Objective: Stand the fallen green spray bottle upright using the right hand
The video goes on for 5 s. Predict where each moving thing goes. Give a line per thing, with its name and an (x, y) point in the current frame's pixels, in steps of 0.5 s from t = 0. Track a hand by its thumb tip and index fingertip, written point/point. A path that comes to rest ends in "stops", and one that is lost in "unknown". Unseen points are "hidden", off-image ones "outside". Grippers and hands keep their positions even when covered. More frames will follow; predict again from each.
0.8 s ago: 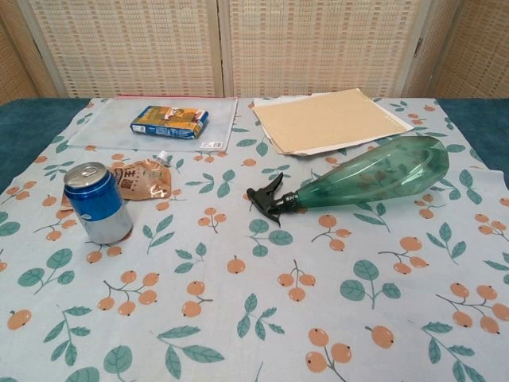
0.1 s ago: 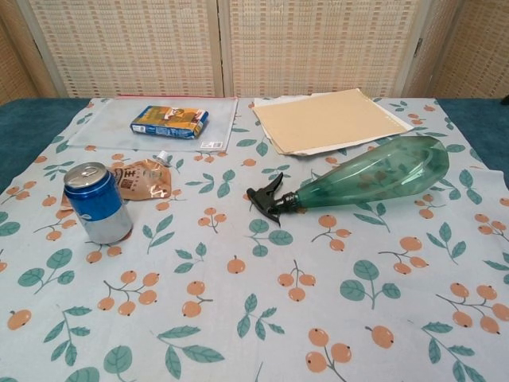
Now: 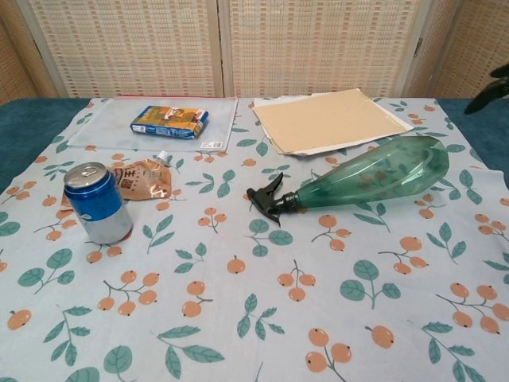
green spray bottle: (363, 177) (363, 177) (363, 177) (363, 177) (364, 179) (358, 179) (306, 115) (333, 85) (334, 106) (337, 119) (332, 123)
five-fingered robot hand: (507, 161)/(466, 112) (423, 185)/(384, 142) (359, 202)/(324, 163) (339, 209)/(308, 171) (335, 213)/(318, 180) (323, 208)/(315, 176) (282, 117)/(285, 62) (327, 64)/(352, 23) (328, 81)/(354, 46) (325, 99)/(350, 65) (323, 107)/(349, 69)

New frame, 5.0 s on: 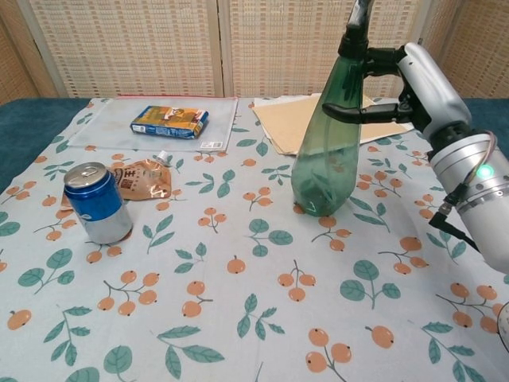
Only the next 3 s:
five-fingered robot hand: (323, 107)/(349, 69) (328, 108)/(355, 73) (326, 118)/(351, 73) (328, 133)/(349, 75) (365, 169)/(365, 87) (452, 187)/(427, 95) outside

